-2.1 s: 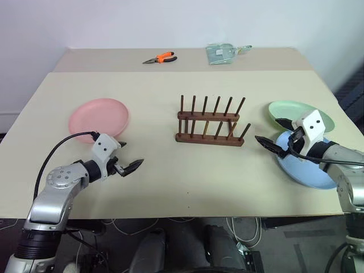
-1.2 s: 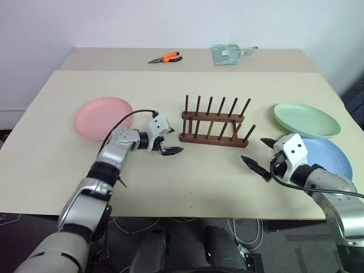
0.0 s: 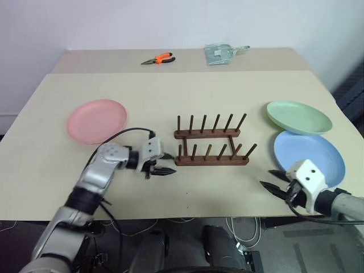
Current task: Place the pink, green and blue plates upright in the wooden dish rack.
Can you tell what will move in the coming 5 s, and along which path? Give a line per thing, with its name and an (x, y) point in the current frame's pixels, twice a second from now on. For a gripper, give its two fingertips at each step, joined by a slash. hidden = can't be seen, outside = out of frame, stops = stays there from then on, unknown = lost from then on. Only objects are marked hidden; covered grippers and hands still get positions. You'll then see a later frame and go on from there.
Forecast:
wooden dish rack: (212, 143) (219, 138) (214, 121) (212, 121) (215, 121) (213, 120) stops
pink plate: (97, 121) (107, 119) (102, 120) (100, 120) (111, 116) (154, 90) (197, 64) (235, 60) (247, 84) (248, 101) (247, 100)
green plate: (299, 118) (309, 122) (304, 120) (303, 119) (306, 121) (304, 120) stops
blue plate: (309, 159) (318, 164) (313, 162) (312, 161) (315, 163) (313, 162) stops
left gripper: (177, 171)/(175, 158) (191, 163)/(189, 160) (166, 136)/(161, 132) (83, 113)/(68, 107) (99, 135)/(96, 132) (112, 91)/(102, 93) (126, 47)/(109, 55) (154, 94)/(137, 87) (198, 160)/(189, 140) (200, 161)/(191, 141) (201, 163)/(192, 142)
right gripper: (259, 181)/(268, 171) (238, 160)/(242, 158) (232, 146)/(239, 140) (209, 156)/(224, 135) (204, 151)/(217, 129) (204, 125)/(213, 110) (204, 99)/(210, 92) (227, 84)/(236, 80) (245, 85)/(259, 81) (273, 78)/(295, 73) (299, 107)/(311, 101)

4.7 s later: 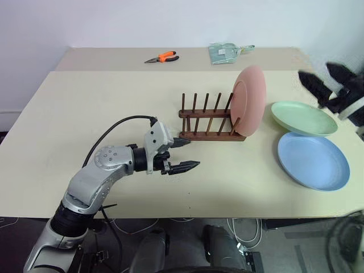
green plate: (304, 119) (302, 117) (280, 65) (237, 38) (231, 74) (227, 96) (224, 101) (222, 101) (224, 101) (222, 101) (219, 100)
blue plate: (313, 162) (312, 159) (314, 160) (316, 162) (316, 162) (318, 163) (317, 162) (321, 149) (327, 27) (195, 57) (196, 71)
left gripper: (200, 163)/(191, 142) (201, 164)/(193, 143) (187, 157)/(178, 139) (175, 152)/(164, 135) (176, 153)/(166, 136) (180, 154)/(170, 137) (206, 170)/(199, 148) (215, 172)/(208, 149) (187, 145)/(174, 130) (164, 149)/(152, 136) (165, 150)/(152, 137)
right gripper: (298, 72)/(326, 63) (299, 130)/(301, 126) (279, 79)/(286, 76) (236, 60)/(246, 58) (227, 82)/(238, 80) (255, 71)/(278, 58) (270, 125)/(295, 110) (283, 152)/(294, 144) (316, 20)/(332, 20) (192, 38)/(201, 39) (193, 49)/(202, 49)

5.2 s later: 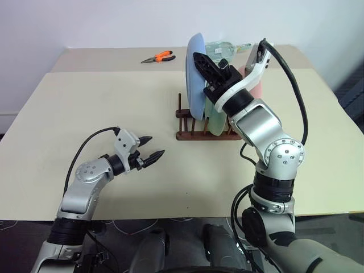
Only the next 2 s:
blue plate: (197, 77) (189, 72) (188, 101) (191, 101) (192, 101)
left gripper: (165, 150)/(152, 137) (166, 151)/(154, 138) (167, 150)/(154, 137) (159, 152)/(147, 139) (155, 153)/(142, 140)
right gripper: (193, 53)/(202, 53) (188, 45)/(197, 46) (176, 39)/(192, 41) (239, 104)/(259, 97) (277, 144)/(300, 131)

